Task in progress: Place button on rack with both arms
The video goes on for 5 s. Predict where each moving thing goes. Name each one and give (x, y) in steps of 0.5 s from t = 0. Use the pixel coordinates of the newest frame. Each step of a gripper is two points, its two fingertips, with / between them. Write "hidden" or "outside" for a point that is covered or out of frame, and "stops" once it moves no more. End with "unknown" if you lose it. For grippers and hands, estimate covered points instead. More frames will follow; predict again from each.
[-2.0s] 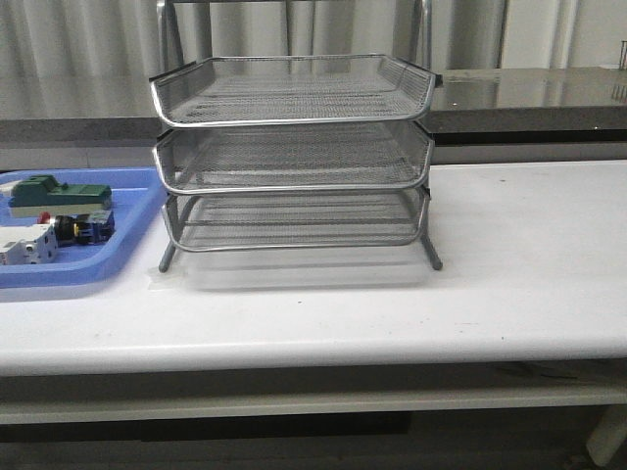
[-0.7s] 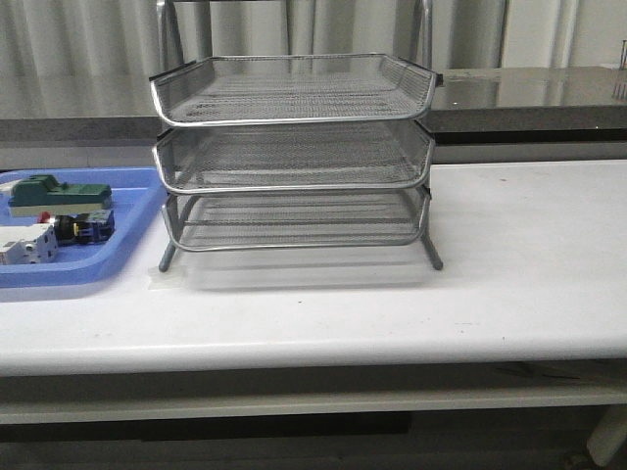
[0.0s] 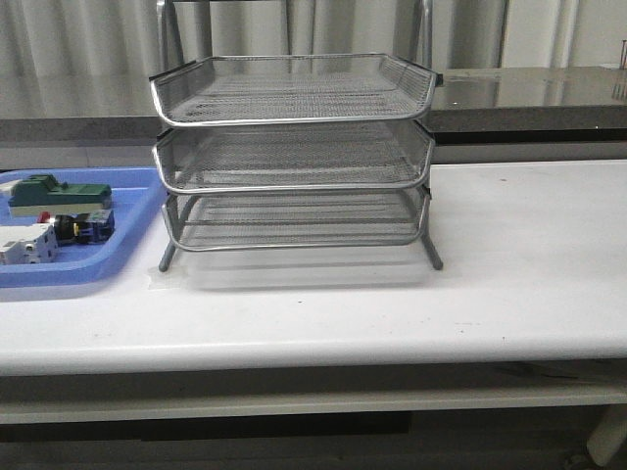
silver mesh tray: (294, 158) (294, 158) (294, 158) (294, 158) (294, 158) (294, 158) (294, 160) (293, 166) (292, 176) (291, 185) (291, 191)
robot's right gripper: outside outside (490, 113)/(524, 150) (430, 157)/(454, 192) (404, 150)/(425, 184) (395, 174)/(410, 200) (393, 179)/(399, 189) (402, 205)/(408, 216) (429, 234)/(436, 246) (416, 217)/(448, 269) (461, 187)/(508, 238)

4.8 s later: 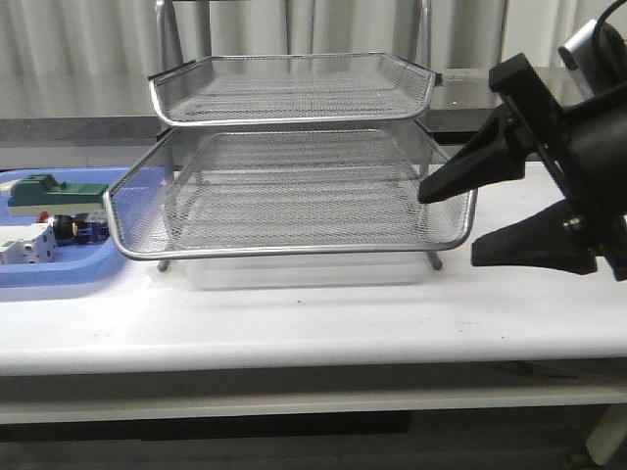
robot's left gripper: outside outside outside outside outside outside outside outside outside outside outside/(29, 78)
robot's right gripper: (430, 197)/(470, 251) (563, 148)/(625, 189) outside outside outside stops

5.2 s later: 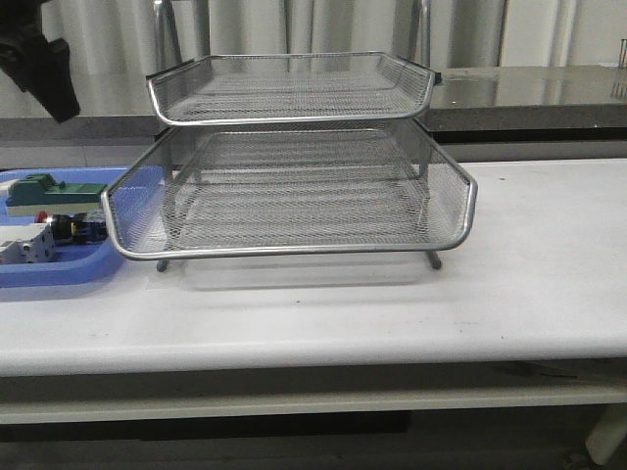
red push button switch: (76, 227) (76, 227) (76, 227) (76, 227) (76, 227) (72, 224) (66, 163) (41, 76) hidden hidden (227, 104)
robot's left gripper: (36, 85)/(60, 110) (75, 167)/(90, 190) (81, 199)/(93, 222) (83, 200)/(94, 226) (87, 219)/(97, 245) (90, 229)/(95, 242) (91, 153)/(100, 165) (56, 68)/(70, 80) outside outside (230, 68)/(243, 80)

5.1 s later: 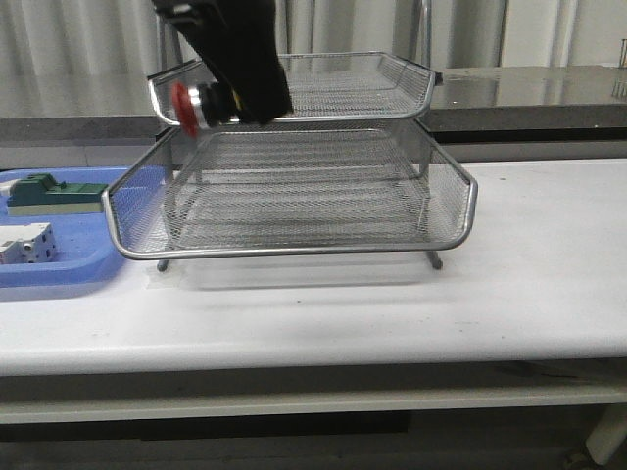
red push button switch: (227, 104) (271, 175) (270, 186) (269, 196) (267, 207) stops
robot's left gripper: (265, 103)/(278, 116) (302, 169)/(316, 186) (297, 159)/(325, 194) (251, 91)/(284, 113) (7, 52)/(52, 67) outside outside outside outside stops

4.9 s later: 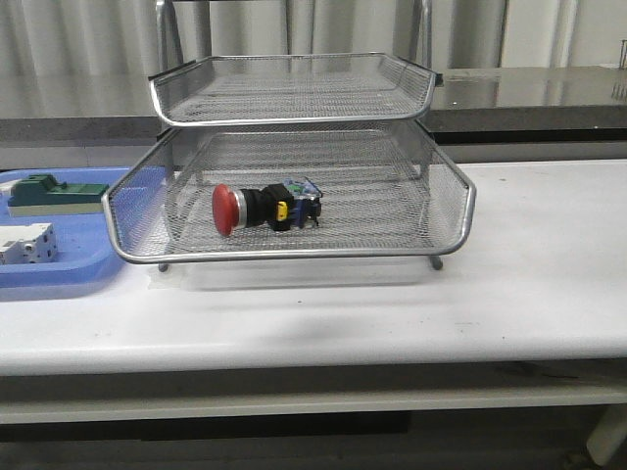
red push button switch: (267, 207) (267, 207) (267, 207) (268, 200) (274, 170) (275, 165) stops
silver mesh tray: (291, 193) (291, 193) (291, 193) (292, 187) (293, 164) stops
robot's right gripper: outside (453, 270)/(453, 270) (323, 323)/(323, 323) (322, 300)/(322, 300) (315, 236)/(315, 236) (334, 218)/(334, 218) (370, 188)/(370, 188) (550, 96)/(550, 96) outside outside outside

